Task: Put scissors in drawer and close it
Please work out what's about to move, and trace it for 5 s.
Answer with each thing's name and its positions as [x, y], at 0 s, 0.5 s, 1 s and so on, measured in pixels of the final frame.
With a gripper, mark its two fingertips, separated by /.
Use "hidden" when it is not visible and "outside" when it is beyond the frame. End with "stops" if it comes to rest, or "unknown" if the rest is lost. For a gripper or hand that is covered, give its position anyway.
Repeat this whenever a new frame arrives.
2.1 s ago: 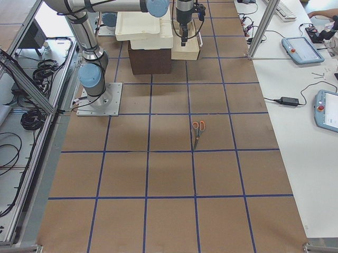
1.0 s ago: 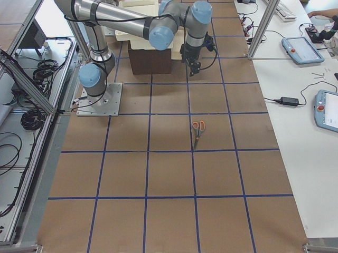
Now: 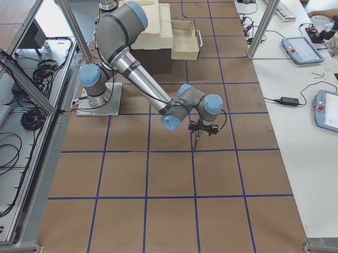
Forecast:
orange-handled scissors: [198, 134] [198, 134] [198, 134] [198, 134] [198, 127] [201, 78] [199, 43] [194, 32] [191, 32] [189, 33] [187, 34]
robot's right gripper: [194, 132]/[209, 135] [190, 134]/[205, 136] [191, 135]/[203, 137] [195, 136]/[200, 136] [200, 116]/[205, 117] [203, 73]/[208, 73] [197, 42]/[202, 41] [191, 32]/[195, 31] [188, 33]/[192, 33] [186, 35]/[189, 35] [185, 38]/[188, 38]

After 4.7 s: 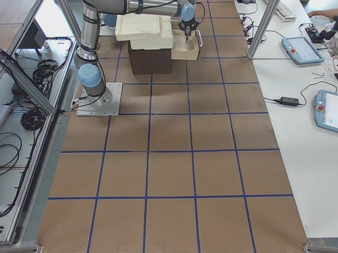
orange-handled scissors: [187, 33] [186, 35] [185, 37] [185, 37] [185, 37] [184, 38] stops
robot's left gripper: outside outside outside outside outside outside outside outside outside outside [195, 1]/[197, 4]
robot's right gripper: [185, 36]/[189, 36] [184, 38]/[188, 38] [184, 39]/[187, 39] [183, 39]/[187, 39] [183, 39]/[186, 39] [181, 39]/[185, 39] [180, 39]/[185, 40] [178, 38]/[188, 38] [181, 31]/[194, 31] [186, 29]/[199, 34] [186, 30]/[193, 40]

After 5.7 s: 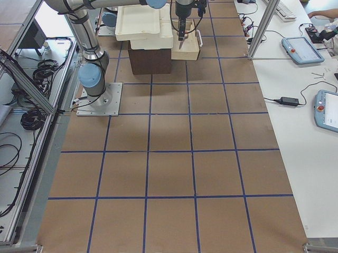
orange-handled scissors: [182, 38] [182, 38] [182, 38] [181, 38] [178, 38] [175, 38] hidden hidden hidden hidden hidden
wooden drawer with white handle: [186, 40] [186, 40] [186, 40] [185, 40] [182, 39] [179, 39] [176, 39] [172, 39] [169, 40] [166, 40] [162, 40]
robot's left gripper: [202, 11]/[204, 15] [200, 17]/[201, 21] [196, 20]/[198, 23] [191, 22]/[193, 25] [187, 23]/[189, 26] [183, 23]/[186, 27] [181, 21]/[183, 25] [178, 21]/[181, 25] [175, 20]/[178, 24] [172, 20]/[175, 24] [168, 19]/[172, 23]

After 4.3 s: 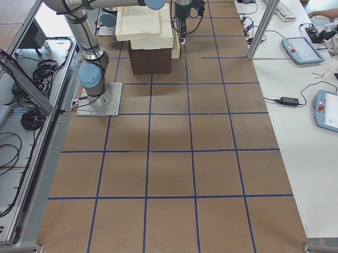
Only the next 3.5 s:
wooden drawer with white handle: [167, 40] [164, 40] [161, 40] stops
robot's left gripper: [173, 20]/[177, 24] [170, 19]/[173, 24] [167, 18]/[170, 23] [172, 18]/[176, 23] [190, 13]/[192, 17] outside/[195, 3] outside outside

